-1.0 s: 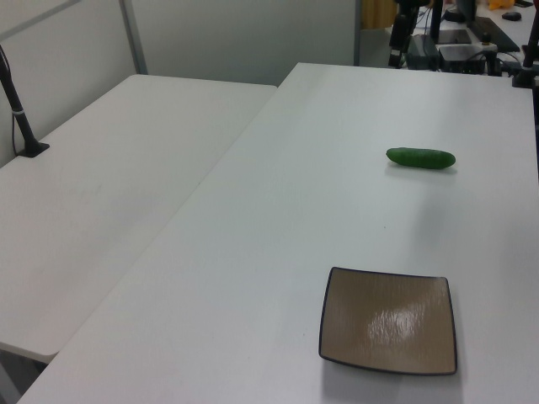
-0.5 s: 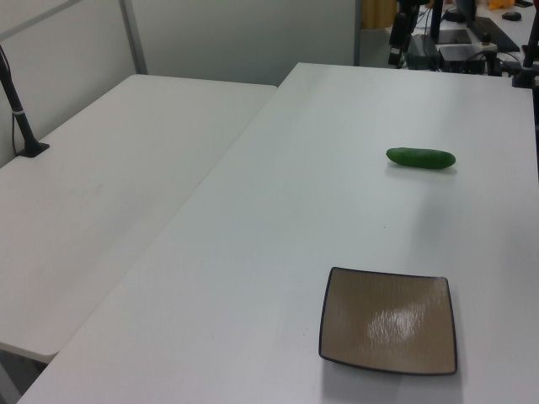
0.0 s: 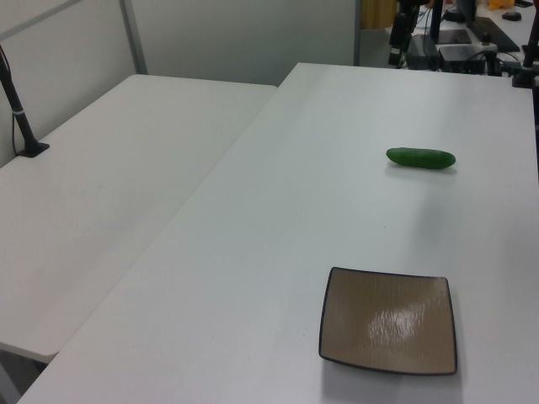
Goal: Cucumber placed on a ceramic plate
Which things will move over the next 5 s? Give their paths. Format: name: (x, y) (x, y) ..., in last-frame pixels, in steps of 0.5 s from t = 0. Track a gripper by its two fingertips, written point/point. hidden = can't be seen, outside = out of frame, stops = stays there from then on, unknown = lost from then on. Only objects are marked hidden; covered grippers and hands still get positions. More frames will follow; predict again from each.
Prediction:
green cucumber: (421, 158) (421, 158) (421, 158) (421, 158) (421, 158) (421, 158) (421, 158) (421, 158) (421, 157) (423, 142) (422, 92)
gripper: (403, 52)/(394, 65) (407, 58)/(407, 72) (421, 73)/(421, 87) (432, 99)/(433, 113) (431, 119)/(430, 135) (430, 130)/(427, 148) (423, 145)/(419, 164) (424, 151)/(420, 169) (422, 158)/(420, 167) (424, 147)/(421, 156) (424, 95)/(421, 103)

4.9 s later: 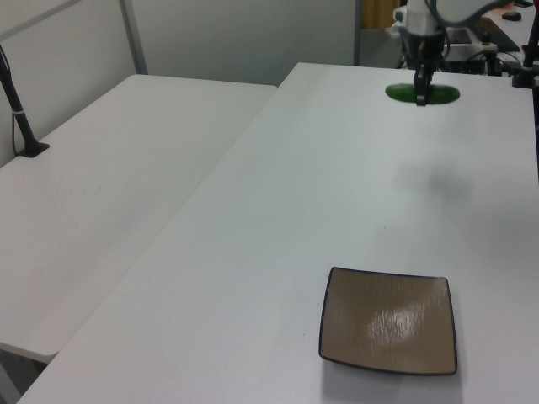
green cucumber: (423, 93) (412, 75) (407, 86) (400, 116) (379, 191) (371, 267) (380, 315) (383, 326) stops
gripper: (425, 99)/(422, 107) (414, 80)/(411, 88) (407, 86)/(406, 93) (401, 120)/(399, 129) (380, 193)/(378, 204) (372, 265)/(369, 279) (381, 313)/(379, 329) (384, 322)/(382, 341) (386, 315)/(382, 345) (380, 271)/(372, 306) (404, 142)/(384, 165)

